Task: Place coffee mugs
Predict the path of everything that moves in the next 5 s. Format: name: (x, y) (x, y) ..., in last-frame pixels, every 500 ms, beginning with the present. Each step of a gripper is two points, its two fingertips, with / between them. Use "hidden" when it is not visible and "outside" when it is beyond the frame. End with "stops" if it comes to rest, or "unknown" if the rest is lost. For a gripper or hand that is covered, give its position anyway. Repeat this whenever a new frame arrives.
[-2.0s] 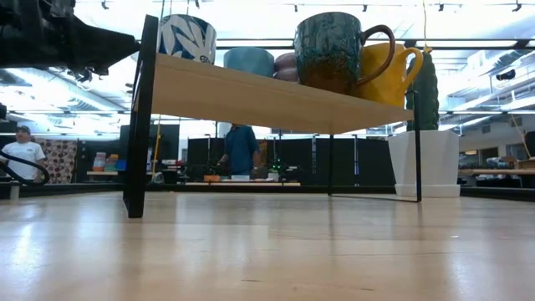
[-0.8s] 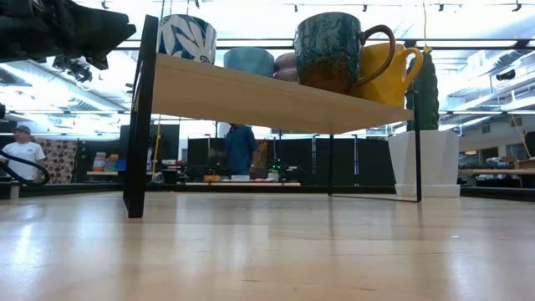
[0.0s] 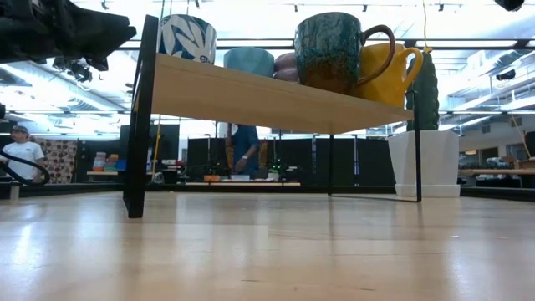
light green and white mug: hidden hidden hidden hidden hidden hidden hidden hidden (533, 130) (528, 146) (525, 146)
robot's right gripper: outside outside outside outside outside outside outside outside outside (522, 145)/(526, 149) (498, 133)/(515, 148)

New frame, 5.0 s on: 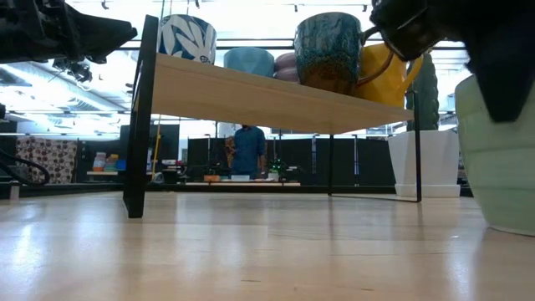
light green and white mug: (525, 146) (525, 146) (525, 146) (525, 146) (521, 146) (472, 133) (398, 88) (330, 27) (294, 4) hidden hidden
robot's right gripper: (498, 133)/(515, 148) (531, 70)/(533, 96) outside outside outside outside (445, 100)/(451, 106) (377, 0)/(384, 11) outside (288, 9)/(294, 18) outside

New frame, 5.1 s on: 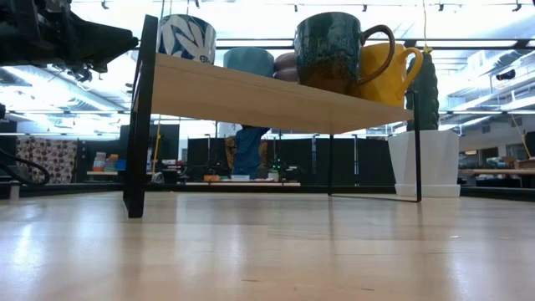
light green and white mug: hidden (254, 0) (262, 23) (267, 32) (271, 40) stops
robot's right gripper: outside outside (290, 17)/(296, 22) (296, 25)/(301, 30) (300, 43)/(305, 48) (299, 50)/(305, 55) (294, 46)/(307, 56) (291, 14)/(308, 30) outside/(310, 11) outside outside

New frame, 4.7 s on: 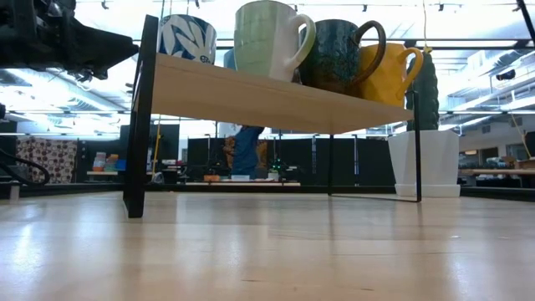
robot's left gripper: (139, 47)/(133, 42) (139, 48)/(133, 43) (139, 49)/(133, 43) (139, 48)/(133, 43) (139, 48)/(133, 42) (139, 49)/(133, 44) (139, 49)/(133, 44) (138, 43)/(133, 38) (137, 33)/(132, 29) stops
robot's right gripper: outside outside/(448, 15) outside outside outside outside outside outside outside outside outside

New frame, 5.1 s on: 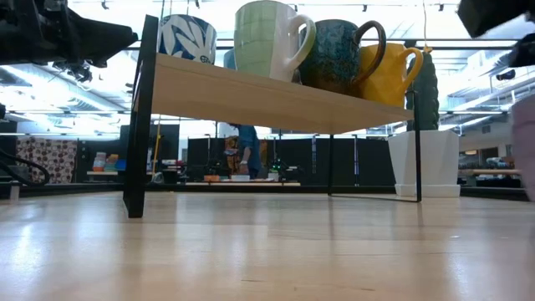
purple and white mug: (533, 147) (525, 151) (518, 156) (518, 156) (516, 156) (515, 156) (515, 156) (514, 156) (511, 156) (496, 154) (446, 137)
robot's right gripper: outside outside outside outside outside/(533, 94) outside outside outside outside outside outside

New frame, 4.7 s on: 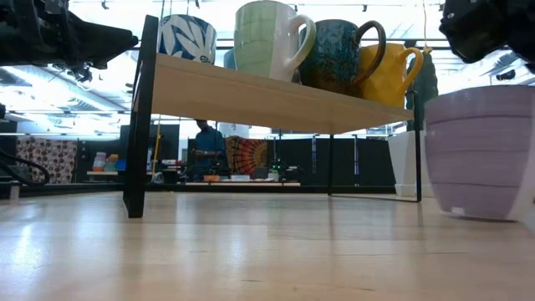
purple and white mug: (487, 152) (419, 127) (346, 94) (282, 38) (232, 7) (215, 0) (216, 8) (214, 18) (209, 20) (200, 21) (192, 22)
robot's right gripper: outside (491, 115)/(497, 120) (397, 84)/(403, 93) (340, 27)/(346, 37) outside outside outside (248, 4)/(255, 12) (241, 17)/(248, 25) (232, 17)/(242, 26) (226, 16)/(239, 27)

